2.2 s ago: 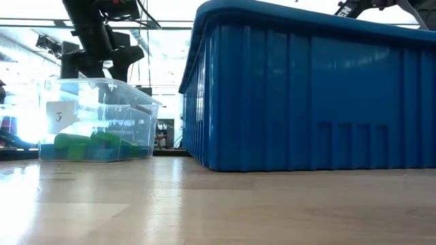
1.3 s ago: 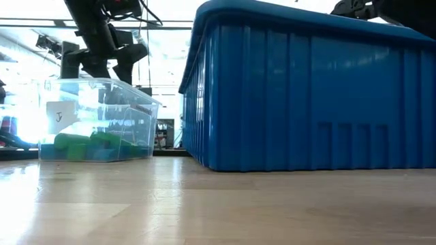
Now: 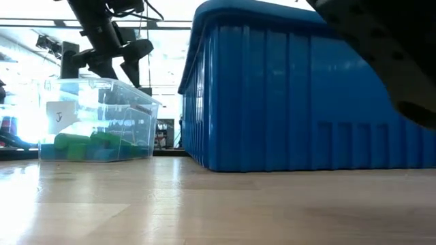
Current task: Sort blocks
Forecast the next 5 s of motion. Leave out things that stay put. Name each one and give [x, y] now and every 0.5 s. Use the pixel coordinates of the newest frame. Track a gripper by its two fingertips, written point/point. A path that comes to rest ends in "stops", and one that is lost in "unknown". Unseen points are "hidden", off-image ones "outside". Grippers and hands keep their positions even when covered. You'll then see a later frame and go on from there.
green block: hidden hidden hidden hidden hidden hidden hidden [180, 33] [166, 43] [161, 43] [187, 3]
robot's left gripper: [121, 88]/[139, 87] [121, 88]/[139, 87] [126, 87]/[144, 84] [131, 84]/[148, 81] [136, 82]/[153, 79] [148, 65]/[162, 61] [147, 27]/[160, 22] [140, 18]/[152, 11] [141, 18]/[153, 10] [145, 19]/[156, 12] outside
robot's right gripper: [232, 152]/[231, 147] [224, 148]/[225, 144] [224, 146]/[225, 144] [225, 126]/[226, 124] [227, 90]/[229, 89] [220, 81]/[222, 80] [206, 64]/[208, 65] [180, 30]/[182, 34] [149, 53]/[152, 57] [159, 43]/[162, 47] outside/[187, 6]

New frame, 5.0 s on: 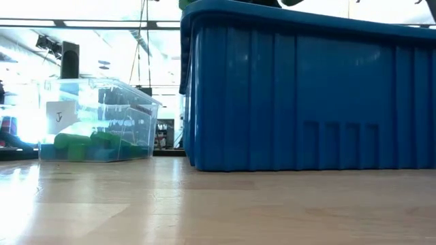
green block: [187, 3] hidden hidden hidden hidden hidden [95, 78] [79, 115] [69, 137] stops
robot's left gripper: outside outside outside outside outside [129, 40]/[136, 40] [91, 84]/[101, 85] [106, 77]/[124, 75] [142, 59]/[157, 53] [142, 60]/[156, 53] [131, 70]/[146, 62]
robot's right gripper: outside/[187, 6] outside outside outside outside [236, 35]/[237, 45] [237, 52]/[237, 60] [253, 83]/[253, 85] [289, 132]/[285, 128] [293, 145]/[289, 140] [295, 154]/[292, 149]

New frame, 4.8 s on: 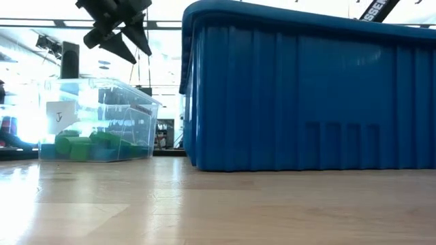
clear plastic box with label: [99, 120] [99, 120] [105, 119] [109, 118] stops
green block: [69, 137] [69, 137] [78, 134] [84, 133] stops
yellow block: hidden hidden hidden hidden [163, 37] [140, 90] [130, 130] [134, 133] stops
robot's left gripper: [137, 62]/[152, 54] [120, 82]/[137, 74] [116, 94]/[135, 84] [154, 66]/[169, 49] [147, 12]/outside stops
robot's right gripper: [292, 150]/[288, 145] [294, 151]/[293, 148] [273, 90]/[273, 90] [239, 33]/[239, 37] [182, 30]/[184, 35] [140, 48]/[147, 57] [215, 32]/[217, 38] [271, 74]/[272, 76] [277, 122]/[272, 118] [278, 147]/[273, 141] [281, 148]/[278, 146]

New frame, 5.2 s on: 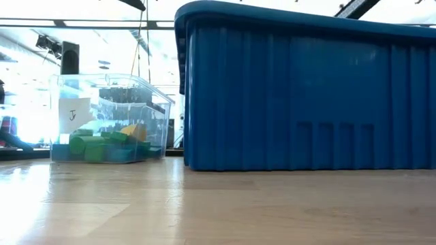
red block: hidden hidden [161, 42] [140, 93] hidden hidden hidden hidden hidden hidden hidden
robot's left gripper: [146, 10]/outside [146, 10]/outside [146, 10]/outside [149, 7]/outside [150, 6]/outside [150, 6]/outside [150, 6]/outside [152, 4]/outside outside outside outside
robot's right gripper: [275, 127]/[273, 125] [222, 53]/[223, 57] [166, 42]/[169, 47] [151, 47]/[158, 58] [215, 31]/[217, 39] [261, 37]/[261, 43] [283, 111]/[277, 107] [298, 150]/[288, 145] [291, 149]/[287, 148] [265, 89]/[263, 88] [217, 30]/[218, 34]

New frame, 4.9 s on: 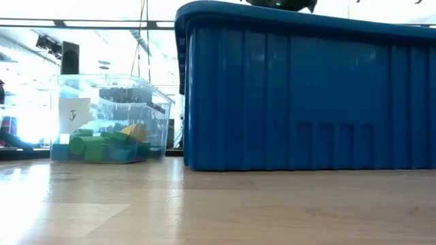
red block: hidden hidden [152, 85] [153, 138] [157, 140] stops
red block: hidden hidden hidden hidden hidden hidden hidden hidden hidden [233, 10] [209, 29]
robot's left gripper: outside outside outside outside [170, 2]/outside [170, 2]/outside [170, 2]/outside [174, 0]/outside outside outside outside
robot's right gripper: [229, 36]/[230, 40] [177, 22]/[179, 28] [148, 29]/[154, 39] [223, 14]/[224, 20] [259, 89]/[262, 90] [244, 129]/[248, 129] [247, 148]/[249, 147] [250, 109]/[250, 109] [249, 13]/[248, 14] [214, 4]/[214, 5] [159, 39]/[159, 40]

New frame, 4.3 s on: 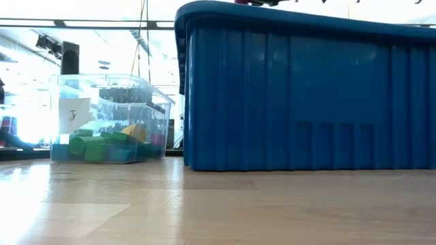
red block: [243, 2] [219, 22] [195, 41] [172, 61] [110, 131] stops
robot's left gripper: outside outside outside outside outside [166, 3]/outside [171, 12]/[184, 3] [172, 13]/[185, 4] [172, 12]/[186, 3] [175, 9]/outside [176, 7]/outside
robot's right gripper: outside [179, 27]/[179, 28] [143, 49]/[145, 52] [171, 25]/[174, 31] [187, 37]/[187, 43] [236, 50]/[235, 54] [221, 80]/[223, 83] [210, 122]/[211, 119] [210, 137]/[209, 133] [214, 143]/[214, 143] [239, 146]/[239, 146]

